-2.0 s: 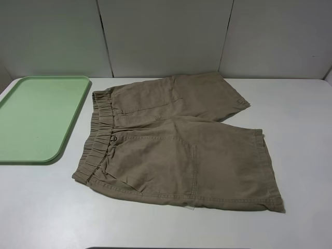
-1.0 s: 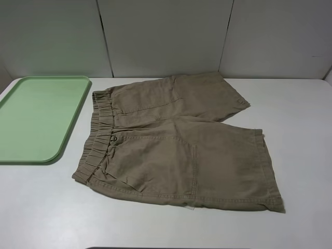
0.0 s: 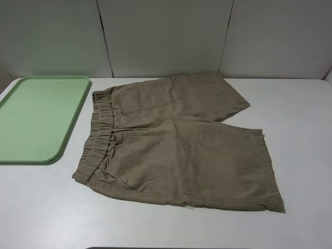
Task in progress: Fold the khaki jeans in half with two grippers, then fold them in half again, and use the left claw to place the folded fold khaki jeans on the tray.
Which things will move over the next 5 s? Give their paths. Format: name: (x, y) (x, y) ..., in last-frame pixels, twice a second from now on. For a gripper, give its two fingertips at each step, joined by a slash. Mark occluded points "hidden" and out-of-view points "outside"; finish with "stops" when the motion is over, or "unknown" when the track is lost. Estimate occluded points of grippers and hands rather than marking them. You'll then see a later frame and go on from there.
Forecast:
khaki shorts: (176, 145) (176, 145) (176, 145) (176, 145) (176, 145) (176, 145) (176, 145) (175, 146) (174, 147) (175, 143) (175, 138)
left gripper: outside outside (56, 169)/(53, 123) (83, 183)/(88, 144) (85, 188)/(94, 155) (89, 189)/(98, 159) (89, 189)/(98, 159) (87, 188)/(93, 171) (86, 182)/(88, 178) (80, 169)/(81, 165) (74, 157)/(75, 153)
right gripper: outside (278, 150)/(311, 113) (243, 183)/(259, 137) (226, 190)/(241, 146) (238, 218)/(246, 174) (242, 230)/(246, 189) (244, 234)/(243, 195) (243, 231)/(242, 197) (241, 209)/(241, 204) (249, 197)/(249, 192) (256, 184)/(257, 179)

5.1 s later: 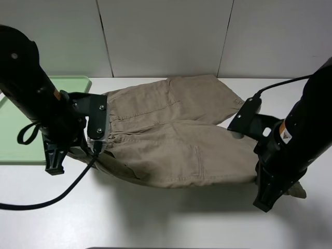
khaki shorts: (175, 137) (171, 142) (172, 140) (177, 134) (166, 132) (156, 129) stops
left gripper: (73, 155)/(74, 151) (50, 153)/(51, 149) (50, 150)/(52, 146) (73, 140)/(75, 136) (73, 139)/(75, 136) (74, 138)/(76, 135) (70, 133)/(73, 125) (65, 126)/(68, 112) (60, 119)/(64, 99) outside outside
right gripper: (257, 182)/(258, 177) (275, 181)/(277, 176) (285, 158)/(286, 153) (255, 103)/(257, 100) (224, 91)/(227, 89) (193, 80)/(197, 78) (187, 82)/(198, 75) (188, 88)/(207, 75) (189, 93)/(216, 74) (187, 97)/(215, 79) (184, 100)/(213, 84)

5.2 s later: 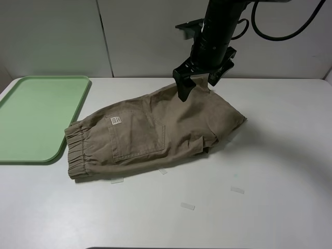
khaki shorts: (154, 130) (154, 130) (154, 130) (154, 130) (154, 130) (155, 130) (169, 125) (207, 110) (248, 101) (239, 107) (224, 114)
right gripper: (183, 101)/(213, 86) (183, 101)/(212, 86) (185, 101)/(213, 86) (196, 107)/(222, 93) (213, 114)/(235, 102) (218, 111)/(229, 105) (232, 97)/(235, 95) (260, 69)/(263, 68) (296, 53)/(299, 52) (263, 54)/(266, 53) (227, 76)/(244, 69)

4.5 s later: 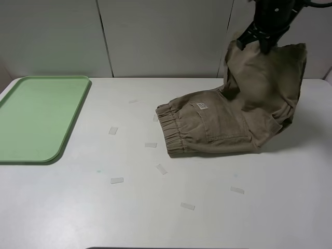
khaki shorts: (240, 106) (224, 113) (209, 121) (203, 123) stops
right gripper: (264, 53)/(267, 52) (229, 75)/(245, 68) (193, 98)/(224, 84) (182, 82)/(221, 67) (205, 59)/(253, 42) (271, 95)/(315, 74) outside outside outside outside outside

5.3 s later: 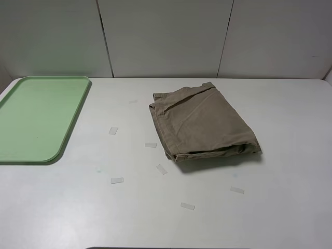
left gripper: outside outside outside outside outside (45, 87)/(88, 89) (93, 108)/(131, 110) (132, 126)/(166, 128) (151, 133)/(180, 132) (163, 133)/(181, 133) (175, 134)/(182, 133)

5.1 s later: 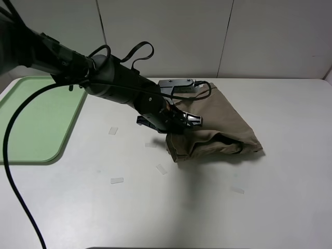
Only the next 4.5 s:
khaki shorts: (209, 125) (168, 122) (107, 114) (61, 108) (43, 106) (33, 108) (25, 108) stops
left gripper: (178, 134)/(182, 133) (138, 119)/(143, 119) (80, 106)/(85, 106) (33, 100)/(37, 99) (15, 103)/(20, 102) (7, 110)/(10, 109) (0, 111)/(2, 109) (0, 106)/(9, 105) (0, 89)/(10, 89) outside

